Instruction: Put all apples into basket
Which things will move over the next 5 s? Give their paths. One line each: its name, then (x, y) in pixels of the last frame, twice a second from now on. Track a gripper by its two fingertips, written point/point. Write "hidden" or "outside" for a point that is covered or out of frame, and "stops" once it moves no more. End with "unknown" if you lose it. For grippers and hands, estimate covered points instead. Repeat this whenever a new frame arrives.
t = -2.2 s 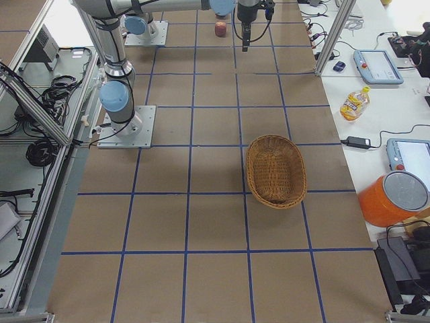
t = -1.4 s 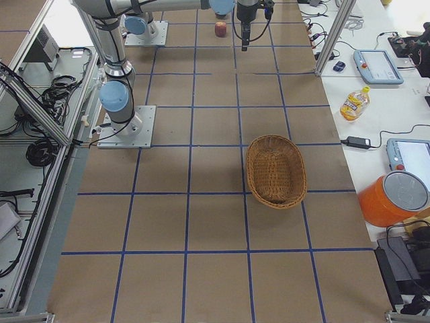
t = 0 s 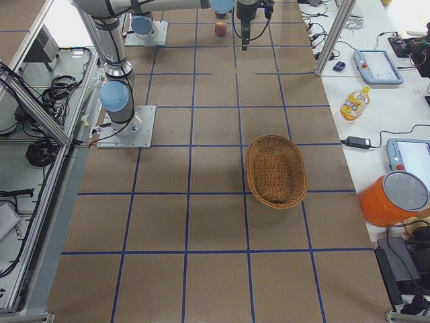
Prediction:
red apple: (220, 29) (220, 29) (221, 29) (226, 34) (230, 40) (231, 55) (232, 70) (232, 75) stops
robot's left gripper: (230, 5)/(229, 12) (225, 17)/(224, 24) (221, 25)/(220, 32) (226, 24)/(225, 30) (231, 39)/(230, 45) (228, 63)/(228, 69) (232, 63)/(232, 72) (241, 32)/(241, 41) (236, 7)/(235, 15) outside (224, 1)/(221, 7)
robot's right gripper: (244, 36)/(244, 50) (244, 36)/(244, 49) (244, 36)/(245, 49) (244, 36)/(245, 49) (244, 36)/(245, 49) (245, 37)/(245, 51) (244, 39)/(245, 52) (246, 33)/(247, 47) (248, 42)/(249, 55) (241, 51)/(241, 63) (235, 61)/(235, 72)

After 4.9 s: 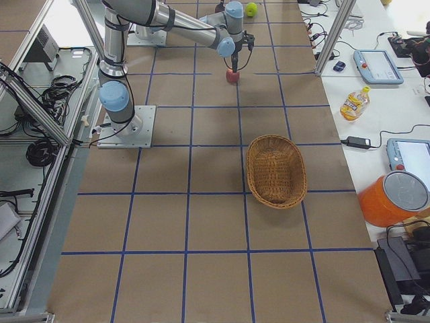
red apple: (232, 75) (232, 75) (232, 75) (243, 85) (257, 97) (270, 111) (278, 146) (285, 180) (287, 185) stops
dark purple apple: (221, 11) (221, 11) (222, 11) (227, 19) (233, 29) (239, 39) (235, 55) (230, 70) stops
robot's left gripper: outside/(222, 6) (222, 6)/(220, 10) (222, 11)/(220, 14) (232, 2)/(229, 7) (235, 10)/(233, 15) (239, 35)/(238, 42) (232, 59)/(231, 68) (231, 65)/(230, 75) (242, 42)/(242, 52) (248, 15)/(245, 24) outside/(250, 5)
robot's right gripper: (235, 60)/(235, 72) (233, 66)/(234, 77) (233, 70)/(234, 79) (239, 68)/(240, 77) (256, 75)/(256, 85) (271, 104)/(274, 116) (286, 145)/(291, 160) (287, 175)/(292, 191) (281, 174)/(287, 194) (281, 128)/(289, 146) (268, 68)/(271, 82)

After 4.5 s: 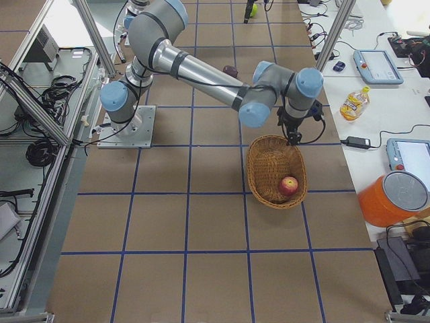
dark purple apple: (230, 73) (230, 73) (230, 73) (231, 72) (235, 72) (238, 72) (250, 84) (267, 109) (276, 136) (285, 163) (287, 166)
green apple: (251, 9) hidden hidden hidden hidden hidden hidden (238, 46) (233, 62) (228, 78) (228, 79)
robot's left gripper: (248, 13)/(246, 22) outside/(251, 4) outside/(254, 5) (257, 3)/(253, 10) (256, 6)/(252, 13) (253, 6)/(251, 10) (247, 24)/(246, 28) (238, 51)/(240, 56) (229, 68)/(230, 75) (233, 68)/(235, 77) (239, 44)/(240, 53)
robot's right gripper: (281, 124)/(289, 143) (267, 65)/(270, 79) (245, 49)/(245, 61) (232, 60)/(233, 71) (229, 68)/(229, 78) (232, 68)/(232, 77) (251, 76)/(250, 87) (272, 104)/(274, 118) (286, 144)/(292, 159) (280, 134)/(287, 152) (272, 87)/(279, 104)

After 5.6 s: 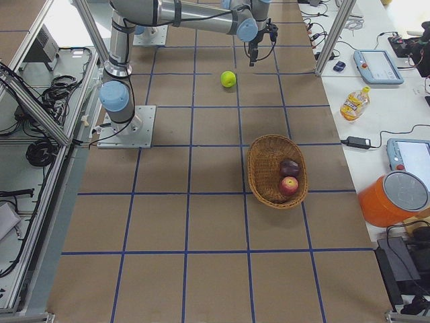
green apple: (228, 79) (228, 79) (229, 79) (238, 79) (251, 95) (271, 134) (274, 143) (273, 145) stops
robot's right gripper: (251, 54)/(252, 66) (233, 65)/(234, 76) (228, 72)/(229, 82) (233, 73)/(234, 81) (257, 86)/(259, 95) (275, 131)/(281, 143) (273, 133)/(279, 148) (272, 115)/(280, 132) (267, 71)/(274, 86) (256, 40)/(261, 52) (253, 28)/(258, 41)

